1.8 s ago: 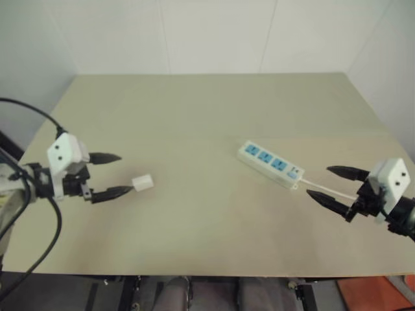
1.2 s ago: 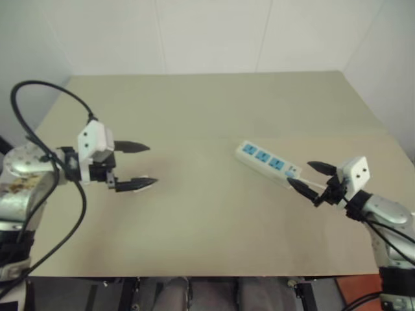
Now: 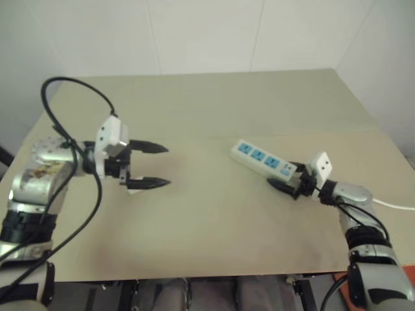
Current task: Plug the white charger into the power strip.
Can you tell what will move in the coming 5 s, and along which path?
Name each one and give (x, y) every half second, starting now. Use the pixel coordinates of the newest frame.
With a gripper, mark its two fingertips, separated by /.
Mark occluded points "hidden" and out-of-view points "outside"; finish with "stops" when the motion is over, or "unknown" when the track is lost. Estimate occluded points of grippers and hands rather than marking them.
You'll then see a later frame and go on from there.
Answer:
white power strip with blue sockets: (263, 162) (262, 161) (252, 167) (228, 188) (215, 200) (211, 204) (213, 209) stops
left gripper: (169, 150)/(171, 182) (166, 151)/(168, 183) (159, 150)/(162, 182) (145, 146)/(148, 178) (139, 148)/(142, 179) (136, 151)/(138, 179) (118, 147)/(121, 174) (121, 158)/(124, 184) (123, 168)/(127, 193) (131, 172)/(135, 197) (135, 173)/(140, 196)
right gripper: (285, 163)/(267, 179) (284, 162)/(266, 177) (273, 165)/(259, 182) (251, 178)/(243, 202) (235, 187)/(230, 213) (231, 190)/(227, 218) (233, 195)/(230, 222) stops

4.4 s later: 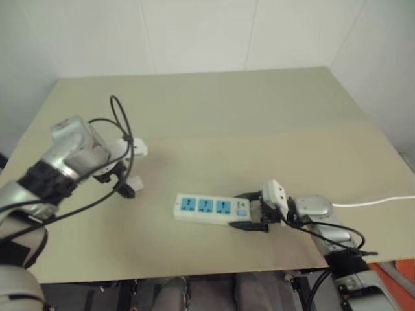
white power strip with blue sockets: (212, 209) (212, 209) (212, 209) (213, 209) (208, 206) (203, 203) (199, 212) (198, 215) (198, 213) stops
white charger: (132, 185) (133, 185) (133, 184) (132, 183) (158, 170) (184, 157) (190, 165) (201, 170) (202, 181) (205, 194) (209, 201)
left gripper: (130, 172)/(134, 197) (135, 172)/(139, 196) (137, 174)/(143, 196) (135, 179)/(141, 192) (163, 165)/(168, 176) (191, 150)/(196, 159) (198, 155)/(202, 166) (208, 158)/(213, 172) (208, 170)/(214, 183) (211, 184)/(216, 196) (215, 193)/(219, 205)
right gripper: (233, 197)/(228, 224) (233, 198)/(228, 224) (233, 198)/(228, 224) (234, 198)/(228, 224) (229, 195)/(223, 221) (223, 192)/(219, 218) (219, 198)/(217, 225) (217, 199)/(216, 227) (217, 198)/(216, 225) (218, 195)/(215, 222) (219, 194)/(216, 222)

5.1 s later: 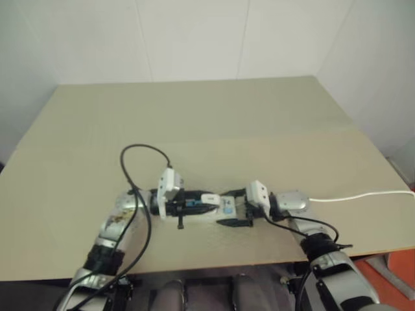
white charger: (210, 203) (215, 203) (214, 204) (212, 205) (210, 207) (209, 207) (210, 207) (212, 207) (213, 206) (215, 205) (219, 204)
left gripper: (215, 194)/(219, 207) (220, 194)/(224, 206) (219, 196)/(223, 208) (217, 197)/(221, 210) (216, 199)/(219, 211) (215, 199)/(218, 212) (215, 198)/(219, 211) (210, 197)/(212, 215) (207, 192)/(209, 221) (191, 183)/(191, 212) (173, 174)/(173, 205)
right gripper: (219, 194)/(216, 222) (220, 194)/(216, 222) (220, 195)/(216, 222) (219, 196)/(215, 222) (218, 196)/(215, 223) (218, 196)/(215, 223) (219, 196)/(215, 223) (220, 196)/(216, 223) (221, 196)/(217, 223) (221, 195)/(219, 221) (247, 188)/(246, 216)

